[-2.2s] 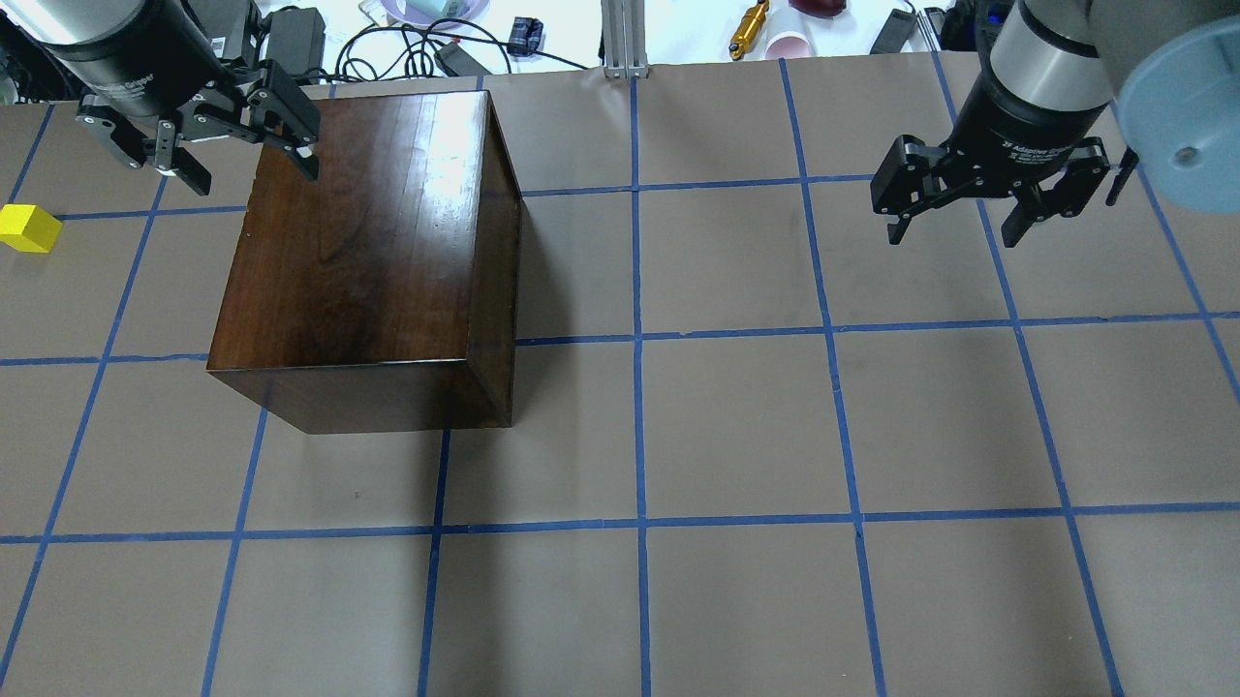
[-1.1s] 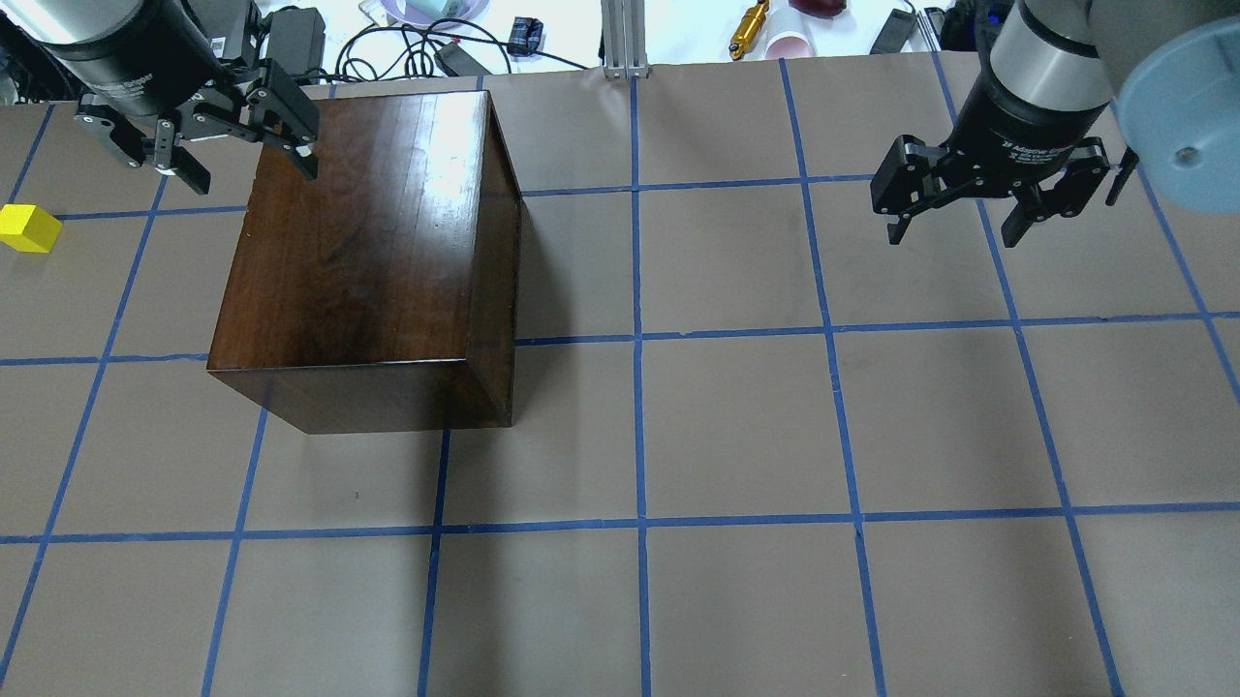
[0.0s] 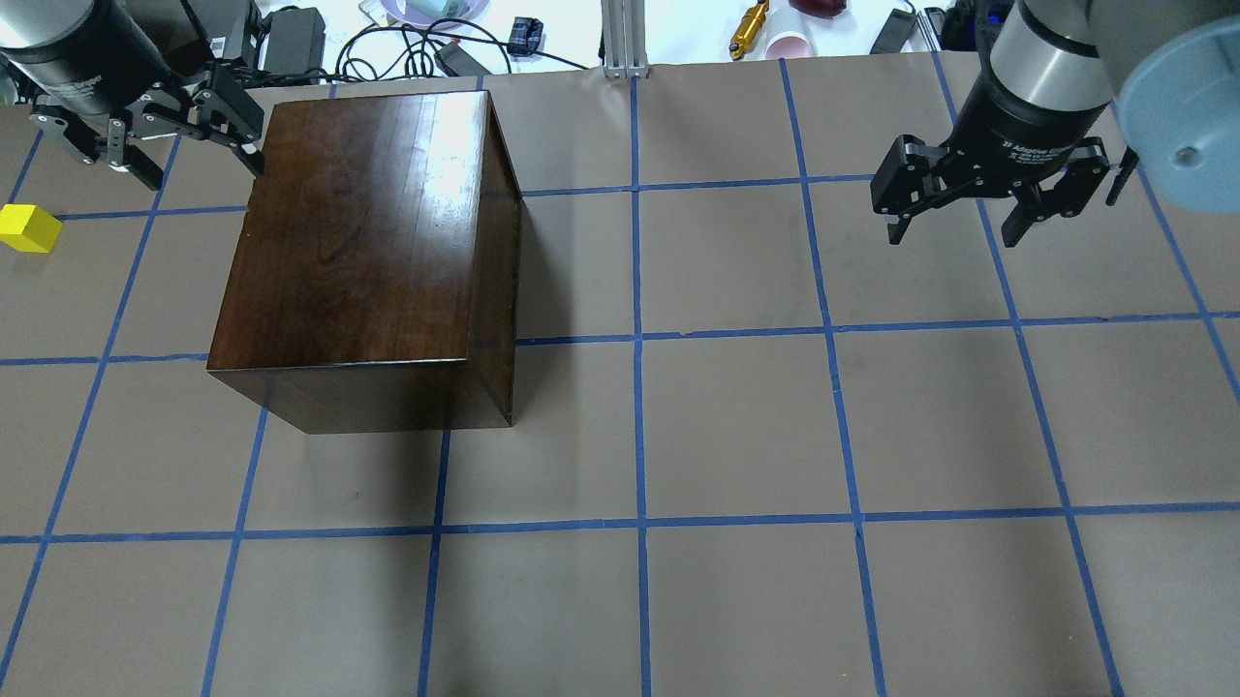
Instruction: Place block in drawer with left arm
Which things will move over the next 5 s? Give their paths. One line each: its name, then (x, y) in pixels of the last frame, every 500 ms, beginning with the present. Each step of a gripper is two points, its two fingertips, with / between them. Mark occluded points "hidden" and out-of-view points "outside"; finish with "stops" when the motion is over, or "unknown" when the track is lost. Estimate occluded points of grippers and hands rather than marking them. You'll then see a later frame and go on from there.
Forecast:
wooden drawer: (364, 254) (364, 254) (364, 254) (364, 254) (364, 254) (363, 254) (361, 254) (343, 254) (330, 256) (314, 258) (295, 260)
left gripper: (155, 186)/(258, 172) (134, 181)/(225, 169) (138, 177)/(217, 173) (156, 213)/(225, 205) (185, 241)/(242, 224) (198, 255)/(245, 234) (199, 260)/(239, 241) (180, 264)/(224, 244) (165, 266)/(212, 245) (147, 268)/(196, 247) (126, 271)/(175, 250)

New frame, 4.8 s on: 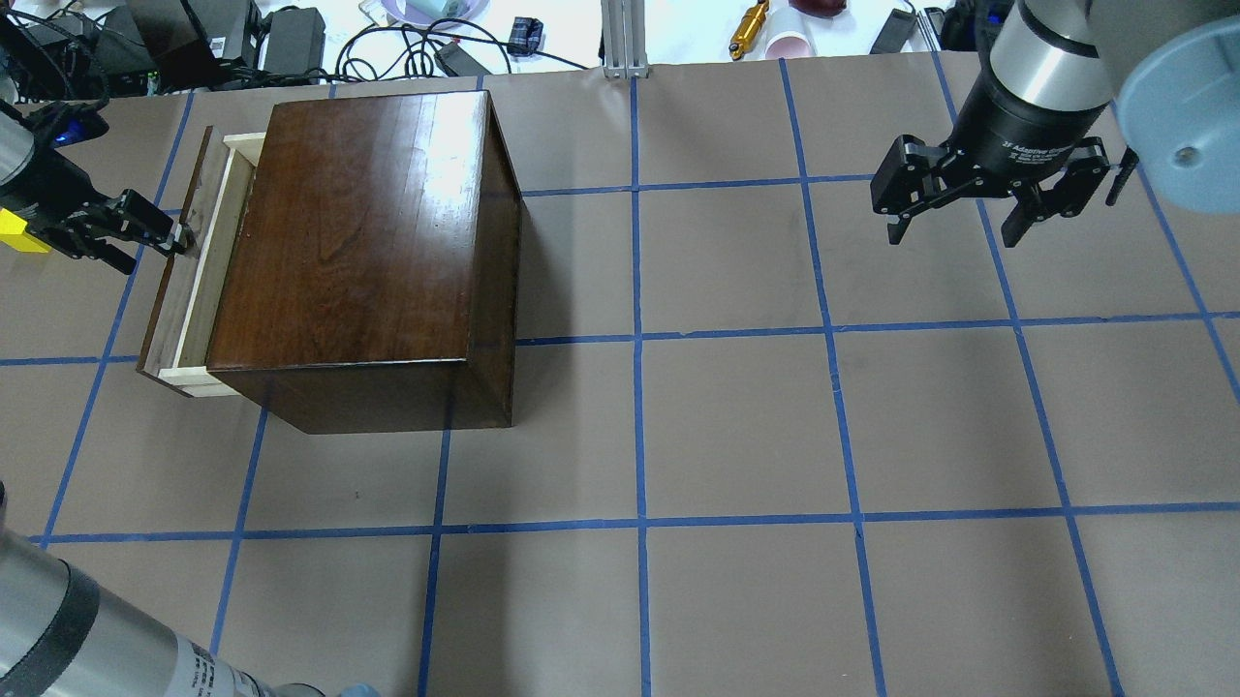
wooden drawer: (300, 259) (289, 261) (278, 263) (270, 262) (258, 265) stops
left gripper: (132, 271)/(180, 250) (119, 272)/(169, 251) (108, 274)/(159, 253) (96, 271)/(150, 252) (79, 277)/(135, 256) (70, 281)/(126, 259) (57, 277)/(121, 261) (24, 264)/(90, 250) (0, 240)/(43, 225) (0, 225)/(31, 206) (0, 218)/(38, 197)

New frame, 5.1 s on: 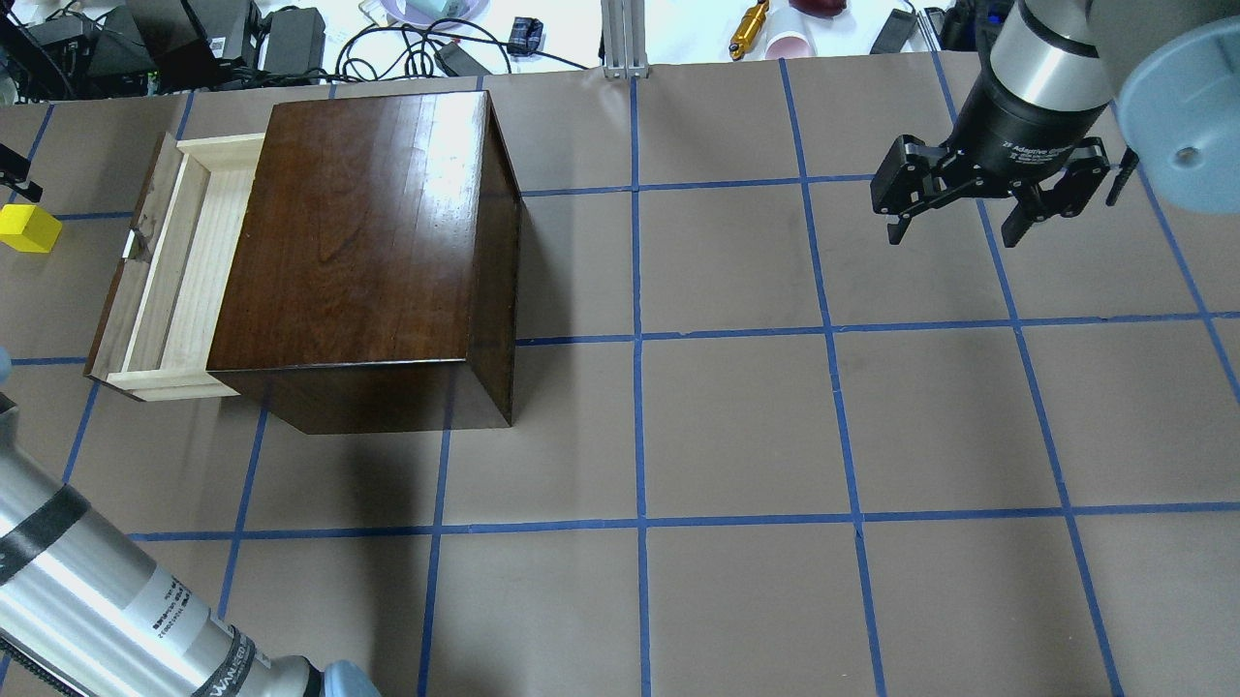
yellow block: (29, 228) (29, 228) (29, 228) (29, 228) (29, 228) (29, 228) (29, 228) (29, 228) (30, 228) (24, 225) (4, 213)
left gripper: (0, 217)/(39, 196) (0, 217)/(47, 194) (0, 222)/(50, 198) (0, 227)/(52, 203) (0, 233)/(53, 208) (0, 240)/(41, 218) (0, 241)/(50, 221) (0, 242)/(57, 225) (0, 241)/(55, 227) (0, 234)/(41, 222) (0, 221)/(14, 207)

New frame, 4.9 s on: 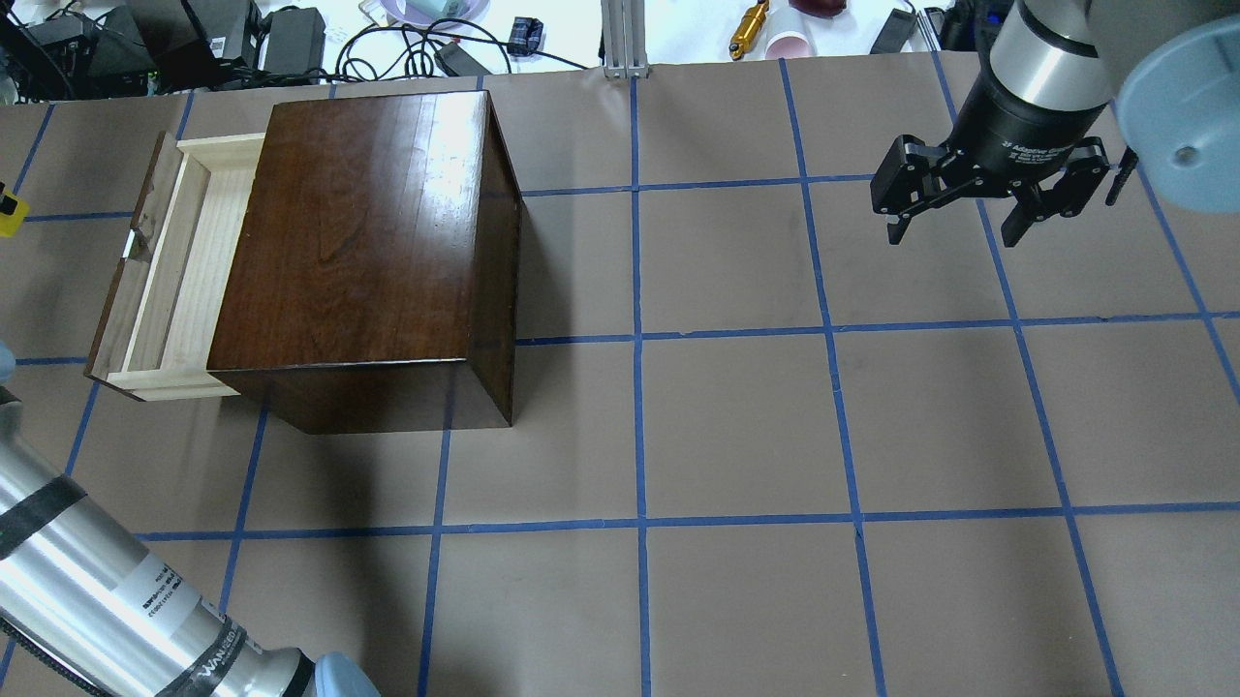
yellow block: (4, 213) hidden (1, 209) (56, 198) (135, 205) (172, 221) (200, 237) (209, 248) stops
left gripper: (0, 221)/(14, 207) outside outside (24, 194)/(83, 190) (100, 193)/(164, 195) (139, 209)/(201, 211) (167, 226)/(231, 227) (171, 240)/(240, 231) (155, 236)/(231, 226) (130, 220)/(216, 207) (158, 219)/(258, 203)

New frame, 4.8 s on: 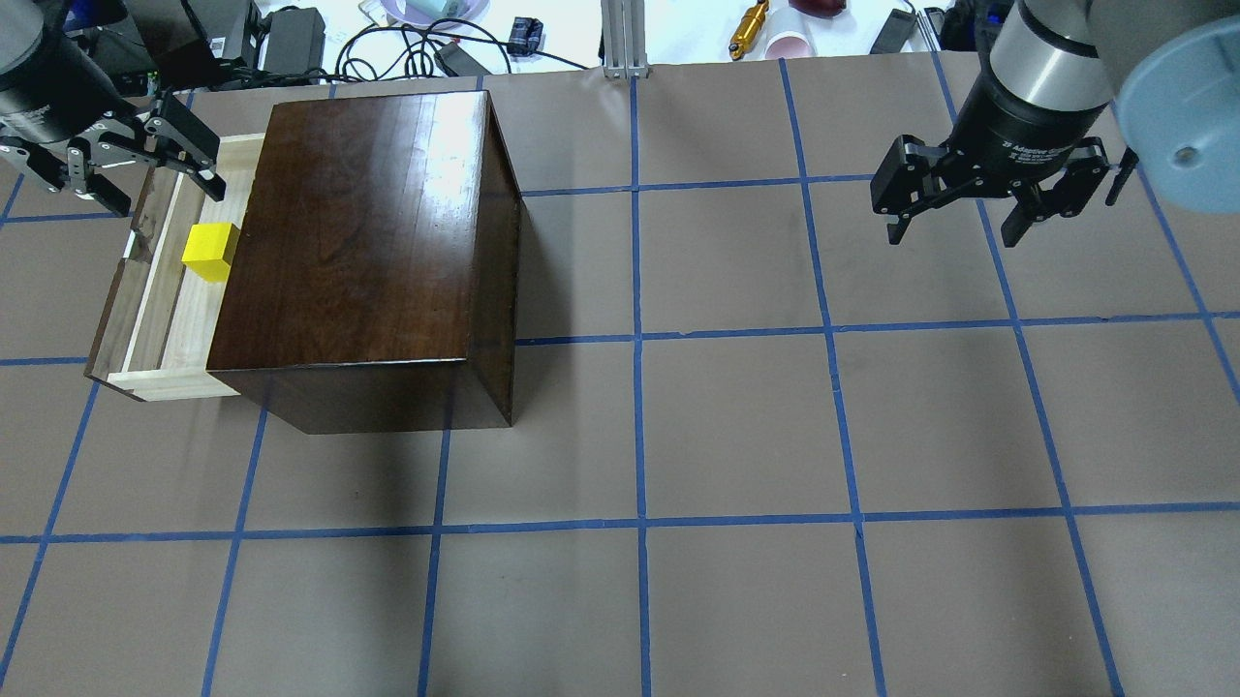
left gripper: (124, 211)/(219, 196) (200, 228)/(307, 213) (223, 230)/(332, 217) (238, 230)/(348, 219) (244, 230)/(355, 221) (240, 227)/(351, 217) (247, 212)/(357, 202) stops

